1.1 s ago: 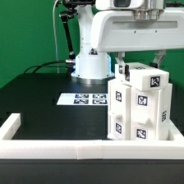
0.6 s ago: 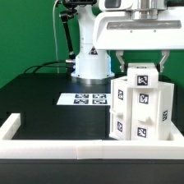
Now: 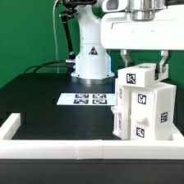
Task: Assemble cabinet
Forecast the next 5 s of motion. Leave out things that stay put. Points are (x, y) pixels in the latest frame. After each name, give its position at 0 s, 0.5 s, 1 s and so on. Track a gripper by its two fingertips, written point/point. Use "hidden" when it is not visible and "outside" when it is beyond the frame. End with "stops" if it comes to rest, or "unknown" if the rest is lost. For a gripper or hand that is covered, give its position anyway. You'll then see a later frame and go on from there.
white cabinet top block: (143, 75) (149, 75) (151, 75) stops
white cabinet body with doors: (145, 110) (149, 111) stops
gripper: (133, 71)/(158, 72) (143, 70)/(161, 72) (141, 66)/(169, 68) (141, 61)/(172, 62) (135, 61)/(175, 59) (135, 62)/(174, 59) (141, 62)/(167, 58) (145, 62)/(159, 59) (158, 62)/(150, 62) (164, 66)/(141, 64) (161, 73)/(133, 69)

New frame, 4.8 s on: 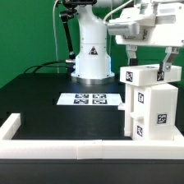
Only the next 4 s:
white cabinet top block: (151, 75) (150, 75) (151, 74) (151, 74) (149, 74) (155, 74) (156, 74) (157, 75) (150, 75)
white cabinet body with doors: (151, 111) (150, 110) (147, 110) (144, 110) (142, 109) (145, 109) (145, 109) (149, 109) (144, 109)
gripper: (162, 71)/(135, 67) (159, 75)/(134, 71) (152, 74)/(138, 71) (146, 73)/(145, 71) (141, 72)/(151, 71) (141, 71)/(160, 71) (140, 70)/(163, 72) (145, 71)/(171, 72) (140, 71)/(167, 73)

